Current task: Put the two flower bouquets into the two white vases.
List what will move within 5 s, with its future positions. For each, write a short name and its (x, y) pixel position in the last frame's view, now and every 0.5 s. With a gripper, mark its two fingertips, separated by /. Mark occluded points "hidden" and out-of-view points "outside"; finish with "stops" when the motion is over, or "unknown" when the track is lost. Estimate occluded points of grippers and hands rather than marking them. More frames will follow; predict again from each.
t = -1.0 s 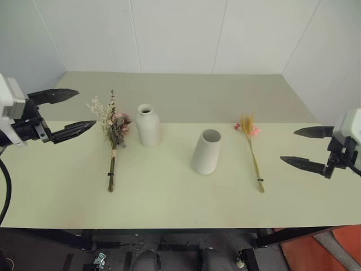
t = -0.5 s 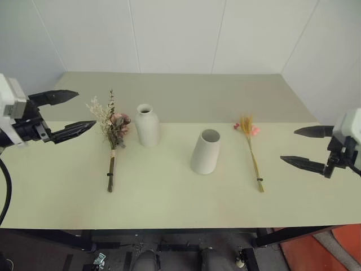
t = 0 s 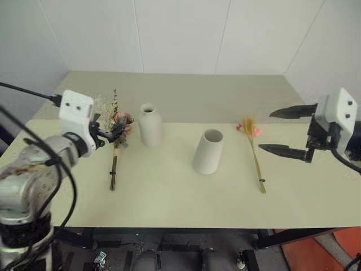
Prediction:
pink rose and eucalyptus bouquet: (112, 133) (112, 133) (112, 133) (111, 134) (79, 82) (46, 30) (100, 27) (113, 34) (128, 41) (143, 51) (147, 65)
left gripper: (117, 125)/(124, 125) (103, 142)/(122, 143) (107, 151)/(131, 151) (109, 155)/(116, 155) (99, 100)/(103, 99) (89, 44)/(91, 42) (125, 50)/(128, 49) (135, 65)/(138, 64) (144, 74)/(148, 74) (146, 84)/(153, 86) (132, 90)/(145, 98)
right gripper: (269, 115)/(258, 146) (258, 120)/(250, 148) (265, 124)/(255, 152) (266, 124)/(256, 153) (270, 125)/(258, 154) (274, 126)/(261, 155) (278, 128)/(262, 156) (280, 126)/(263, 155) (281, 125)/(264, 154) (281, 120)/(264, 150) (278, 120)/(262, 149)

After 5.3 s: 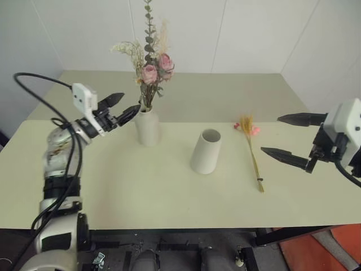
yellow wheat bouquet with pink flowers: (251, 146) (251, 146) (250, 145) (264, 108) (278, 45) (267, 35) (252, 46) (230, 52) (215, 87) (205, 99) (202, 99)
left gripper: (124, 94)/(141, 104) (132, 105)/(138, 134) (138, 112)/(141, 145) (134, 114)/(138, 146) (121, 118)/(127, 147) (113, 122)/(120, 150) (112, 123)/(119, 151) (112, 123)/(119, 150) (112, 122)/(119, 150) (111, 121)/(118, 149) (97, 122)/(107, 150)
right gripper: (277, 119)/(261, 148) (260, 126)/(244, 149) (253, 132)/(243, 150) (263, 111)/(258, 120) (273, 54)/(269, 54) (258, 49)/(254, 47) (239, 65)/(235, 64) (221, 77)/(216, 76) (221, 91)/(207, 96) (240, 111)/(222, 124) (273, 123)/(258, 144)

